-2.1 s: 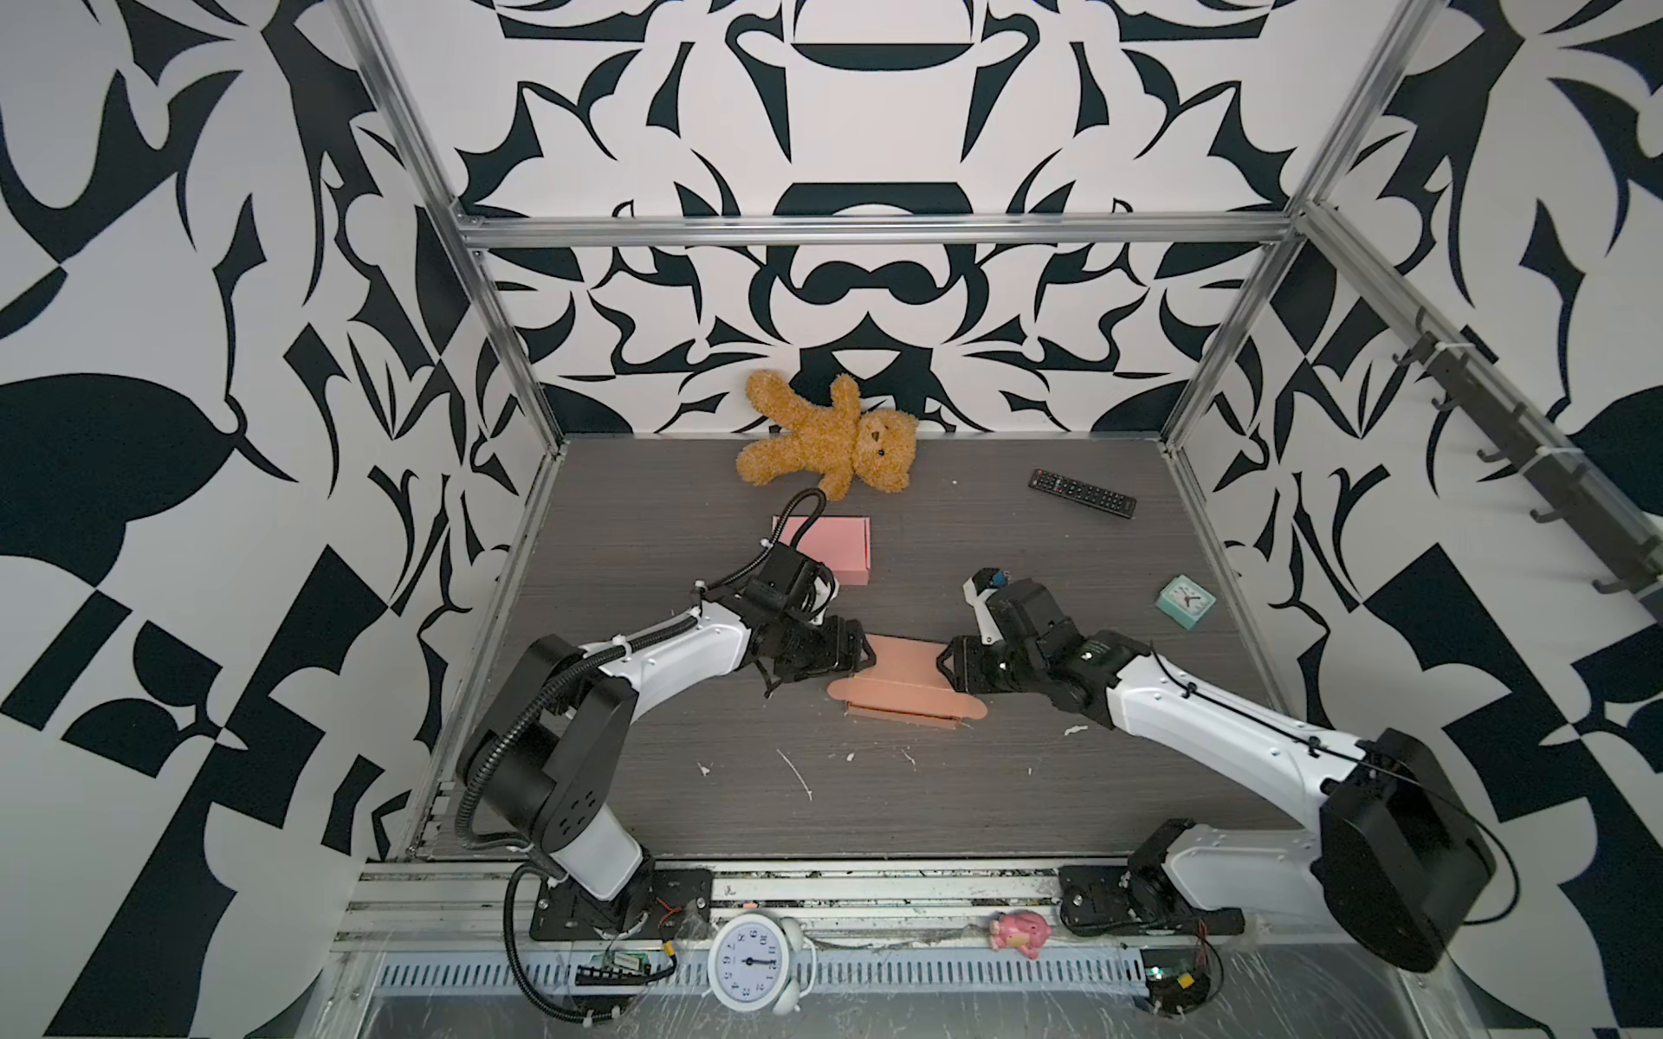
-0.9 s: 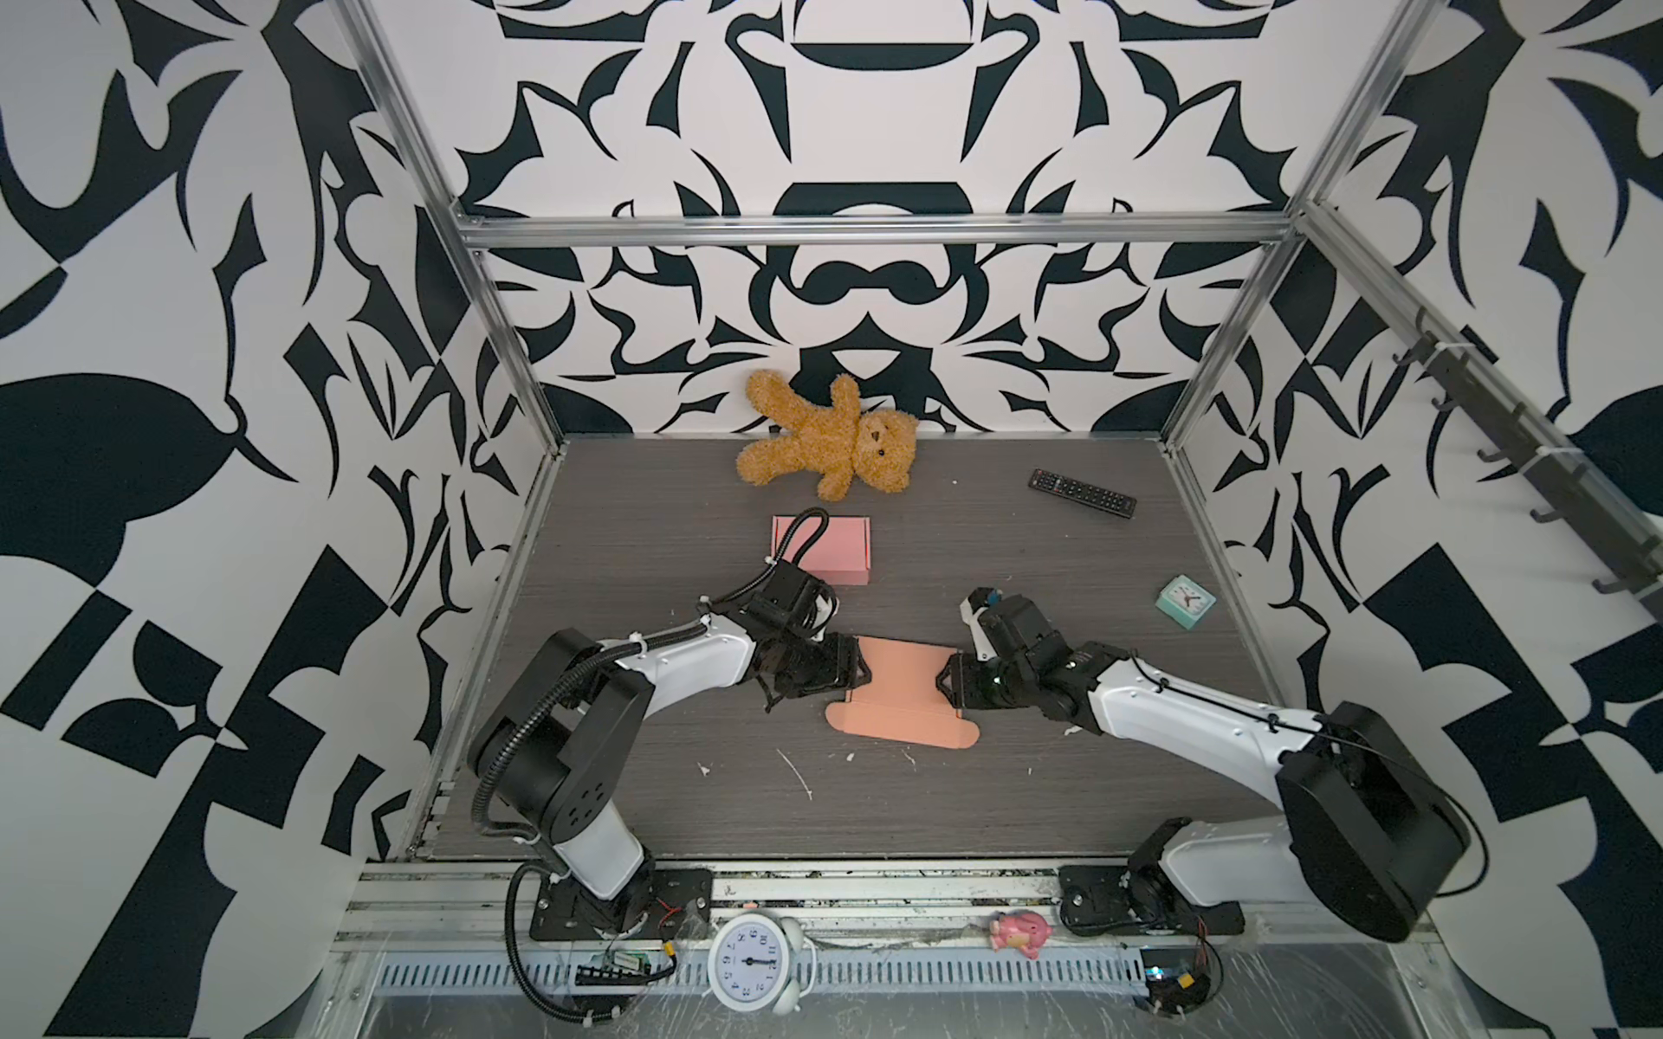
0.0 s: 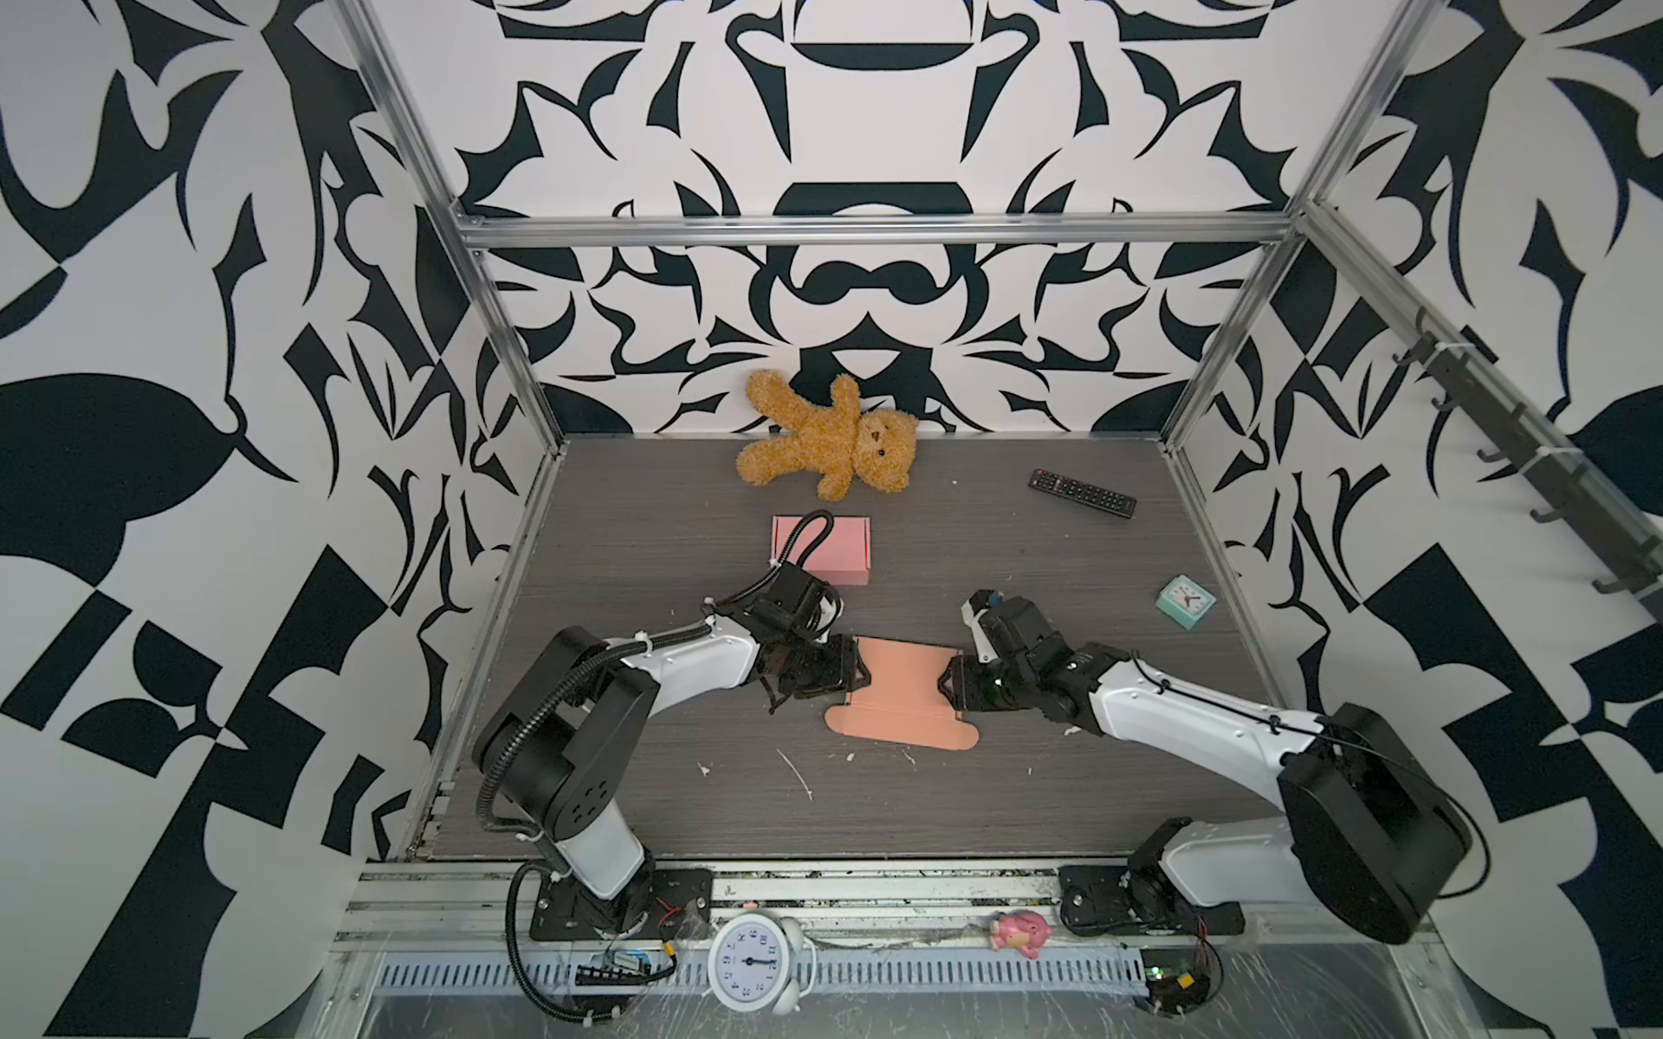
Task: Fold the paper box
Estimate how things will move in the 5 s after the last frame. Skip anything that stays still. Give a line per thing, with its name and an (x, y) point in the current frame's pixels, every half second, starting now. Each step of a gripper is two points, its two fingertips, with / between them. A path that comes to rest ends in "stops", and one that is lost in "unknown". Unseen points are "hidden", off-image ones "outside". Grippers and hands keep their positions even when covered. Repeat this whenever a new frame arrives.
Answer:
robot's left gripper: (841, 685)/(869, 681) (836, 678)/(871, 673) (845, 711)/(883, 712) (839, 715)/(881, 717) (841, 715)/(883, 716) (839, 724)/(881, 725) (847, 725)/(889, 727) stops
robot's right gripper: (940, 685)/(967, 685) (947, 685)/(978, 685) (949, 712)/(982, 710) (931, 729)/(968, 727) stops

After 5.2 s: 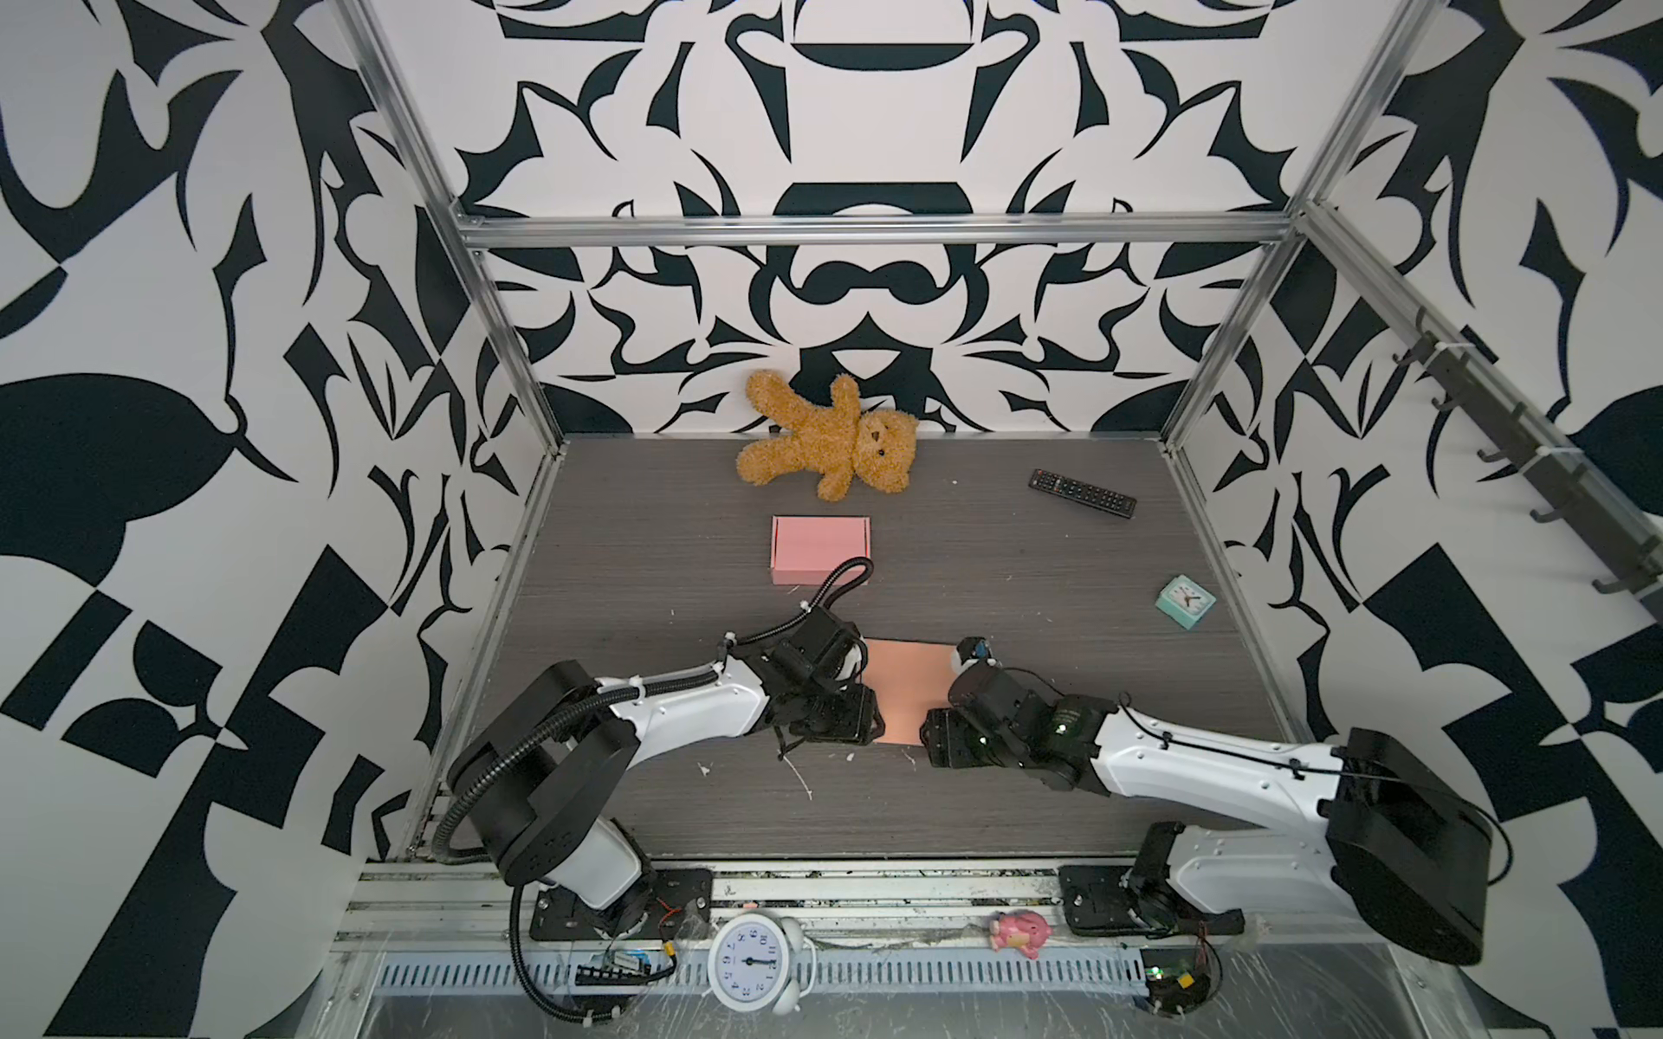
robot's left gripper: (854, 729)/(883, 730) (854, 723)/(879, 725) (849, 720)/(879, 722) (828, 694)/(862, 697) (847, 629)/(885, 631) (869, 626)/(907, 627) (874, 631)/(910, 632) (862, 659)/(896, 660) (866, 663)/(898, 664) (865, 678)/(896, 681) (864, 688)/(895, 691)

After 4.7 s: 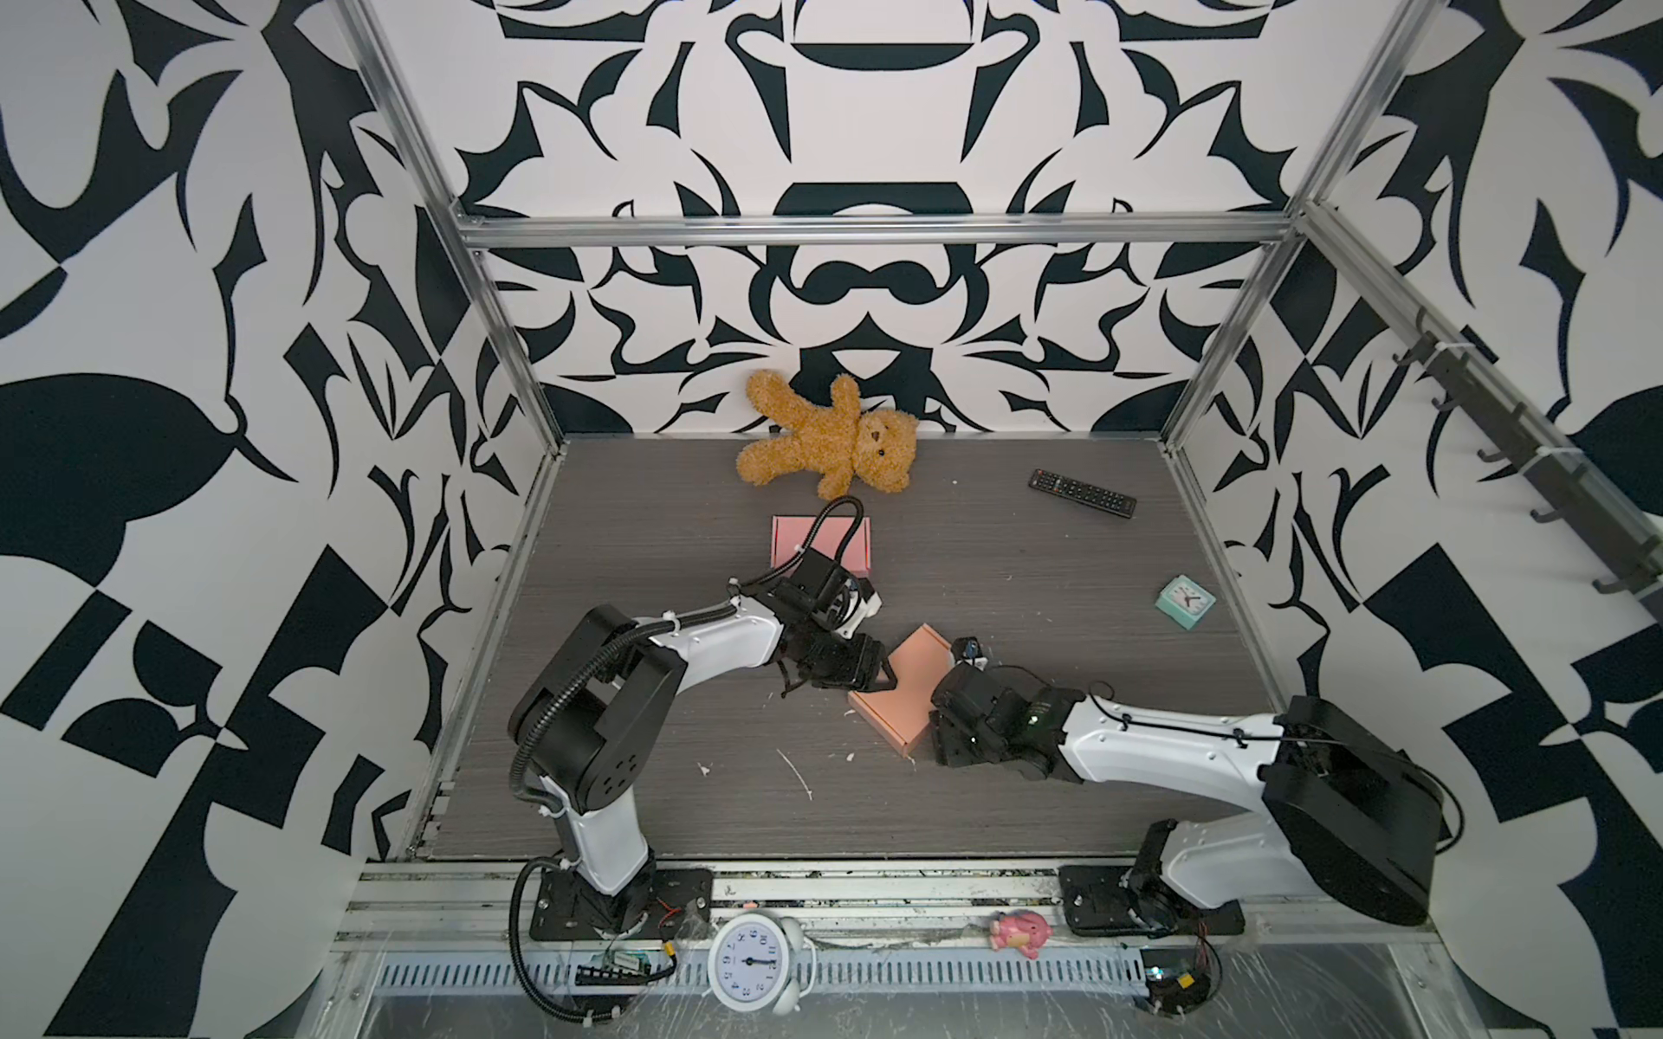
robot's left gripper: (865, 683)/(896, 686) (859, 693)/(891, 696) (849, 703)/(883, 703) (855, 681)/(889, 680) (873, 655)/(906, 653) (888, 659)/(920, 657) (884, 655)/(918, 654) (845, 667)/(885, 667) (854, 742)/(897, 748) (863, 740)/(906, 742) (849, 717)/(890, 715)
robot's right gripper: (934, 732)/(978, 725) (928, 738)/(973, 729) (947, 728)/(978, 725) (965, 704)/(973, 704) (963, 695)/(968, 696) (957, 691)/(962, 692) (955, 692)/(967, 694) (952, 679)/(987, 678) (908, 637)/(948, 632) (899, 647)/(935, 644) (919, 674)/(952, 674)

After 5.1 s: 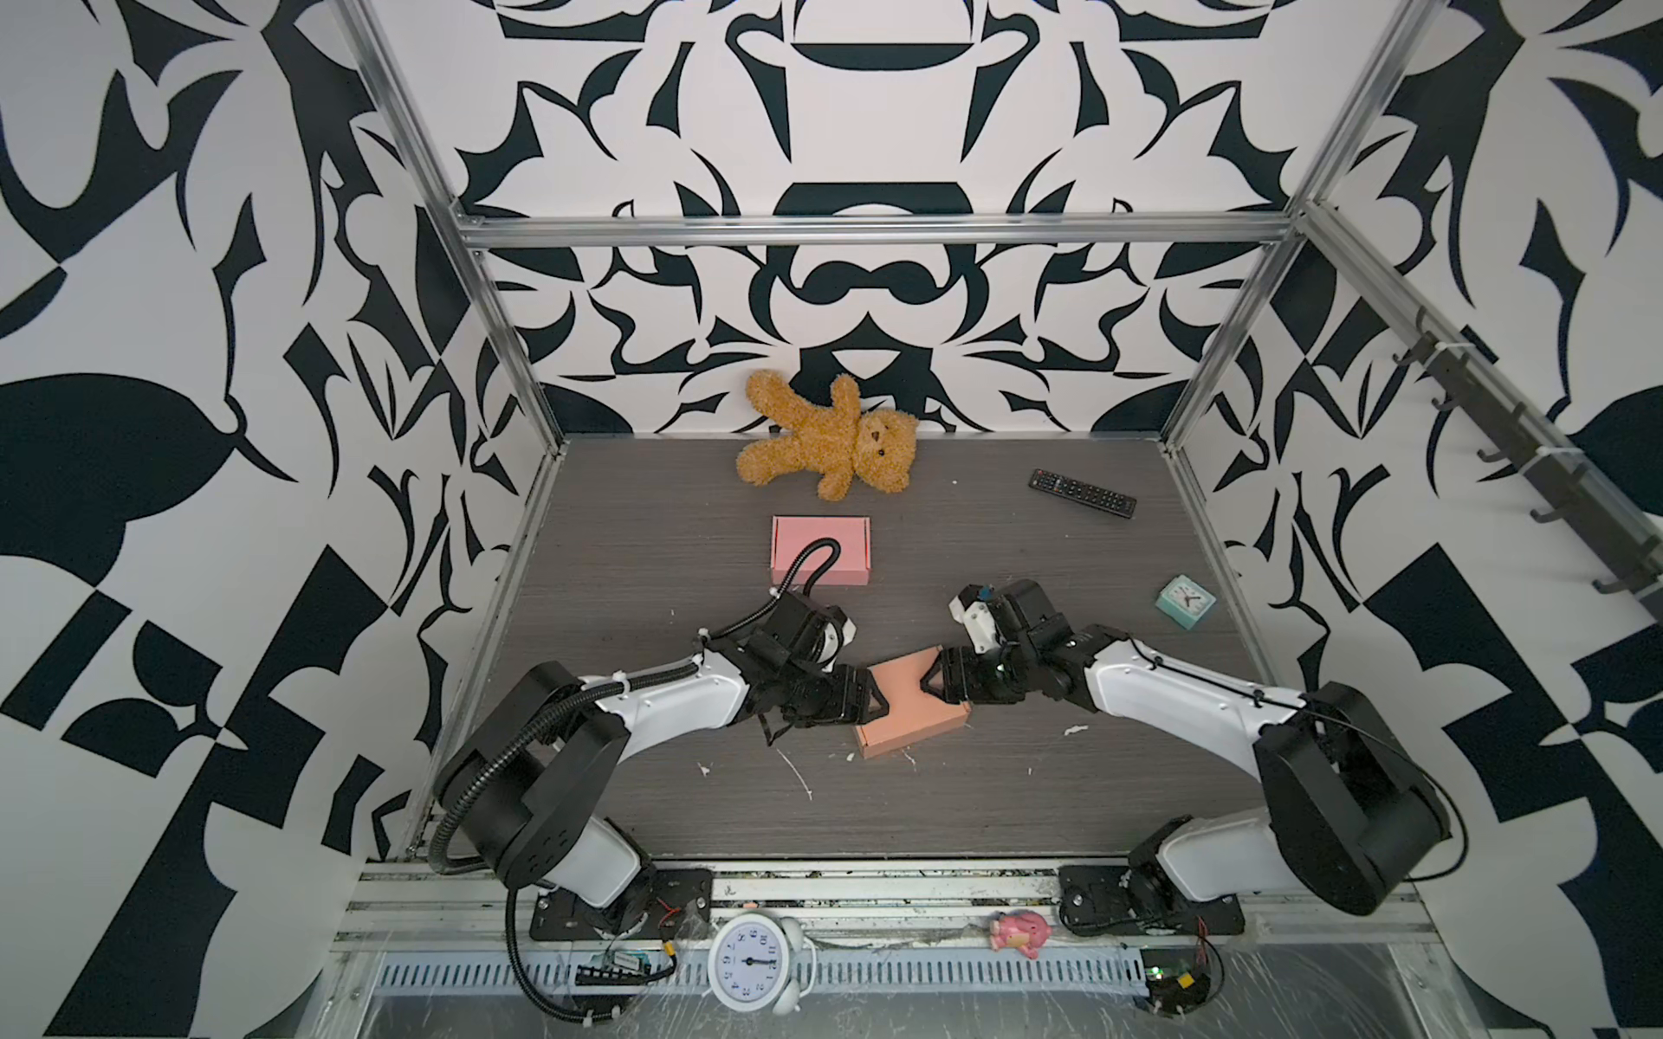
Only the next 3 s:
robot's left gripper: (846, 712)/(886, 709) (838, 695)/(879, 692) (765, 659)/(827, 660) (642, 626)/(717, 619) (602, 628)/(673, 619) (619, 598)/(685, 593) (627, 592)/(692, 589)
robot's right gripper: (922, 685)/(956, 686) (927, 689)/(960, 692) (954, 669)/(1011, 666) (1043, 614)/(1115, 617) (1092, 622)/(1164, 635) (1080, 608)/(1147, 620) (1071, 594)/(1136, 605)

